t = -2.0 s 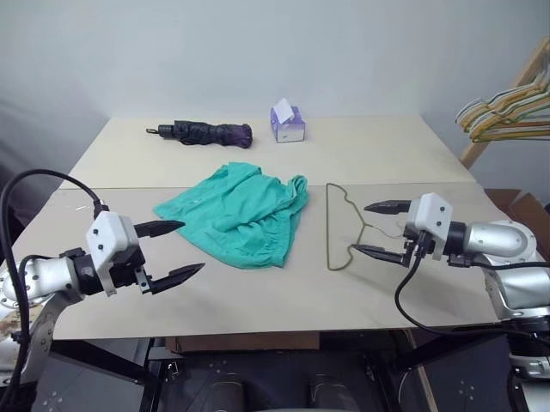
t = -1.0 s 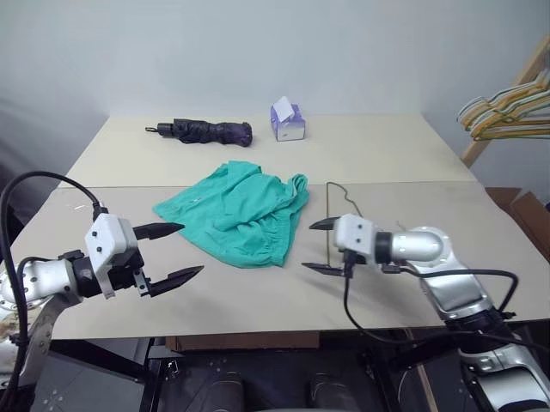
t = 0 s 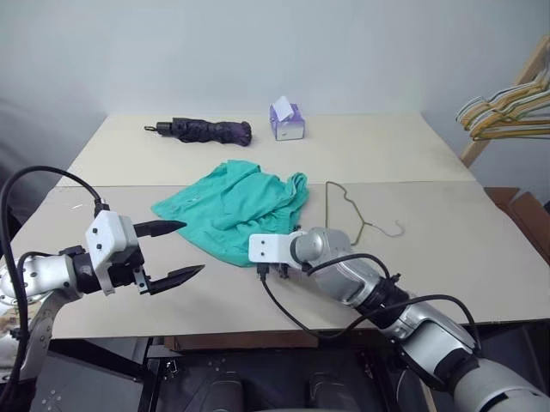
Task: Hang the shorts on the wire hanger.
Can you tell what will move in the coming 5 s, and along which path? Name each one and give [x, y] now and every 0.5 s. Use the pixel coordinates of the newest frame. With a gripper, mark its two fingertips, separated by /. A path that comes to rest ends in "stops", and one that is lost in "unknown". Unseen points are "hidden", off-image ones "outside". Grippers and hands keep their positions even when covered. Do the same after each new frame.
teal shorts: [239, 215] [253, 219] [259, 225] [266, 226] [267, 226] [262, 243] [267, 215] [276, 163] [260, 191] [250, 228] [245, 254]
olive green wire hanger: [351, 227] [351, 227] [351, 227] [351, 227] [346, 226] [345, 226] [344, 225] [343, 225] [335, 224] [340, 225] [343, 226]
left gripper: [187, 224]/[205, 265] [177, 234]/[192, 274] [185, 228]/[193, 263] [203, 224]/[207, 244] [206, 230]/[208, 237] [185, 270]/[184, 275] [190, 229]/[190, 235] [200, 157]/[202, 163] [196, 197]/[196, 203] [171, 287]/[170, 293] [168, 318]/[163, 332]
right gripper: [272, 252]/[271, 257] [305, 254]/[304, 259] [322, 253]/[321, 259] [328, 251]/[327, 256] [328, 251]/[328, 256] [339, 262]/[338, 268] [347, 216]/[345, 222] [352, 151]/[350, 157] [329, 211]/[328, 217] [322, 257]/[322, 264] [323, 282]/[325, 295]

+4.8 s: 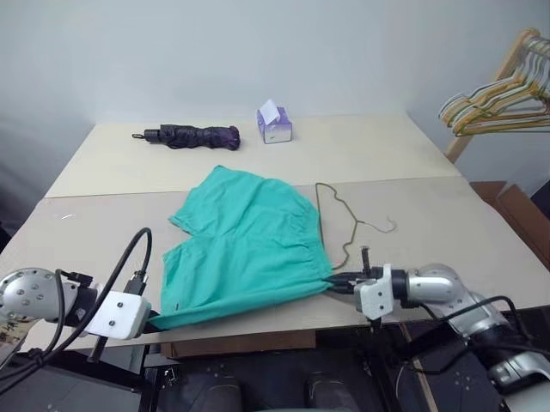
teal shorts: [243, 249] [247, 260] [243, 272] [242, 275] [242, 275] [242, 275] [238, 278] [232, 283] [228, 285] stops
olive green wire hanger: [342, 226] [345, 226] [345, 226] [345, 226] [348, 226] [371, 221] [351, 188] [317, 179] [307, 184] [304, 181] [296, 173]
left gripper: [163, 318]/[162, 325] [176, 316]/[165, 342] [178, 271]/[167, 321] [208, 224]/[210, 272] [222, 217]/[227, 262] [229, 215]/[234, 261] [235, 188]/[246, 229] [246, 185]/[258, 219] [255, 207]/[263, 230] [262, 223]/[265, 234] [258, 220]/[260, 224]
right gripper: [322, 280]/[324, 287] [325, 285]/[328, 307] [346, 276]/[349, 314] [353, 248]/[344, 275] [351, 244]/[345, 255] [372, 245]/[370, 249] [381, 204]/[380, 208] [364, 180]/[364, 185] [355, 180]/[354, 185] [354, 175]/[353, 180] [348, 176]/[345, 191]

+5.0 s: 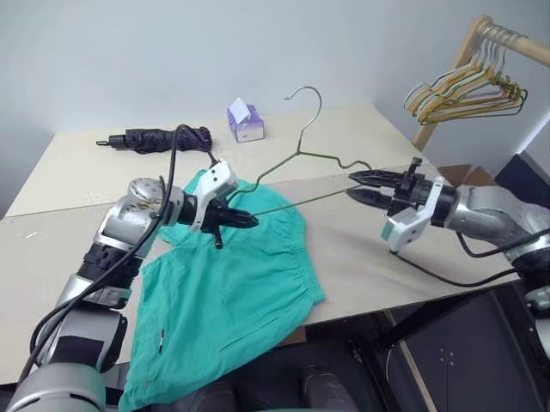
teal shorts: [224, 288] [229, 284] [231, 282] [232, 281] [232, 281] [232, 281] [235, 280] [237, 279] [239, 277] stops
olive green wire hanger: [296, 173] [297, 202] [300, 206] [302, 209] [356, 231] [386, 250] [384, 253] [378, 253] [358, 246] [337, 233] [315, 219]
left gripper: [258, 220]/[260, 224] [243, 224]/[245, 228] [246, 225]/[247, 230] [248, 226]/[250, 231] [240, 202]/[244, 233] [238, 196]/[242, 239] [239, 201]/[242, 245] [237, 204]/[241, 247] [236, 203]/[240, 246] [230, 184]/[233, 229] [224, 166]/[227, 211]
right gripper: [348, 176]/[345, 191] [361, 190]/[354, 229] [354, 211]/[350, 233] [348, 233]/[346, 237] [382, 280]/[380, 283] [400, 311]/[399, 315] [397, 316]/[396, 320] [394, 317]/[394, 320] [376, 301]/[375, 305] [365, 278]/[364, 281] [355, 254]/[354, 258]

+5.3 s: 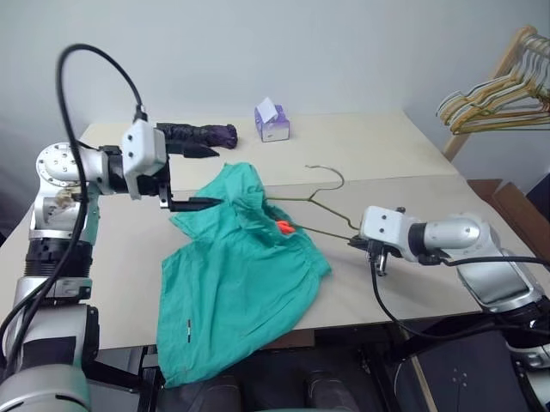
teal shorts: [235, 274] [231, 277] [228, 277] [227, 276] [230, 277] [234, 278] [241, 279] [253, 279] stops
olive green wire hanger: [302, 211] [289, 212] [285, 210] [287, 193] [285, 186] [280, 193] [276, 201] [271, 216] [271, 222] [274, 222] [278, 222]
left gripper: [220, 154]/[223, 201] [237, 192]/[232, 227] [234, 219]/[236, 224] [232, 211]/[234, 216] [230, 211]/[232, 216] [227, 216]/[229, 220] [224, 222]/[226, 226] [220, 232]/[221, 236] [218, 236]/[220, 240] [221, 237]/[223, 241] [225, 238]/[225, 243]
right gripper: [349, 240]/[347, 244] [338, 237]/[336, 241] [335, 237]/[333, 242] [357, 243]/[348, 262] [356, 250]/[345, 273] [330, 257]/[325, 269] [312, 259]/[312, 264] [325, 250]/[325, 254] [327, 250]/[327, 254] [329, 254]/[329, 258] [331, 258]/[331, 261]

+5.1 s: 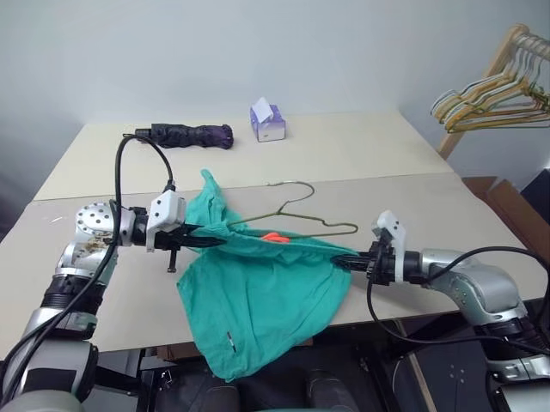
teal shorts: [255, 281] [256, 283] [260, 281] [259, 278] [265, 279] [252, 281] [239, 281] [239, 280] [238, 280] [244, 276] [257, 267]
olive green wire hanger: [278, 221] [284, 234] [288, 233] [280, 235] [274, 238] [252, 224] [238, 209] [242, 203] [243, 202] [244, 207] [243, 215]
left gripper: [225, 239]/[226, 243] [226, 249]/[227, 254] [228, 248]/[230, 253] [222, 244]/[223, 249] [219, 240]/[221, 245] [201, 234]/[203, 238] [190, 226]/[190, 229] [192, 221]/[193, 225] [192, 221]/[193, 225] [193, 226]/[194, 230] [193, 233]/[194, 237]
right gripper: [331, 258]/[331, 262] [332, 259]/[332, 263] [333, 255]/[333, 259] [331, 253]/[331, 256] [342, 260]/[340, 264] [363, 268]/[362, 283] [367, 261]/[362, 285] [311, 252]/[305, 266] [279, 255]/[278, 260] [291, 245]/[290, 249] [313, 227]/[312, 231]

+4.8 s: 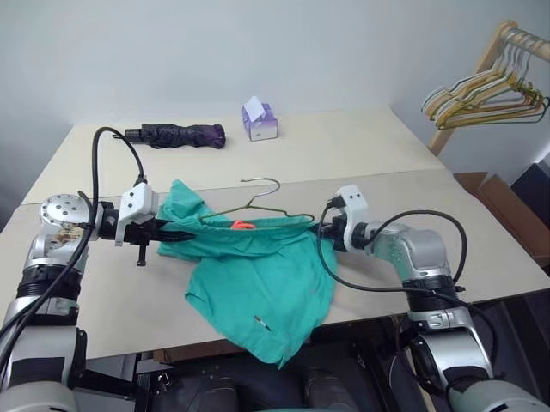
teal shorts: [256, 268] [258, 267] [258, 264] [267, 257] [265, 227] [292, 207] [314, 220] [318, 223] [328, 225] [365, 227] [438, 204]
olive green wire hanger: [244, 215] [241, 215] [235, 213] [244, 210] [247, 182] [280, 152] [303, 156] [314, 150] [357, 146] [435, 169] [522, 131]
left gripper: [195, 233]/[196, 237] [191, 232]/[192, 236] [178, 232]/[179, 236] [184, 225]/[185, 228] [194, 207]/[195, 210] [217, 176]/[218, 179] [238, 179]/[239, 182] [238, 173]/[241, 182] [228, 135]/[242, 172] [244, 112]/[265, 146] [262, 100]/[286, 129]
right gripper: [310, 227]/[309, 231] [316, 227]/[315, 231] [315, 218]/[314, 222] [332, 206]/[330, 210] [385, 185]/[361, 191] [382, 126]/[360, 154] [354, 159]/[340, 194] [349, 192]/[346, 198] [370, 220]/[368, 224] [409, 227]/[407, 230] [485, 185]/[481, 199]

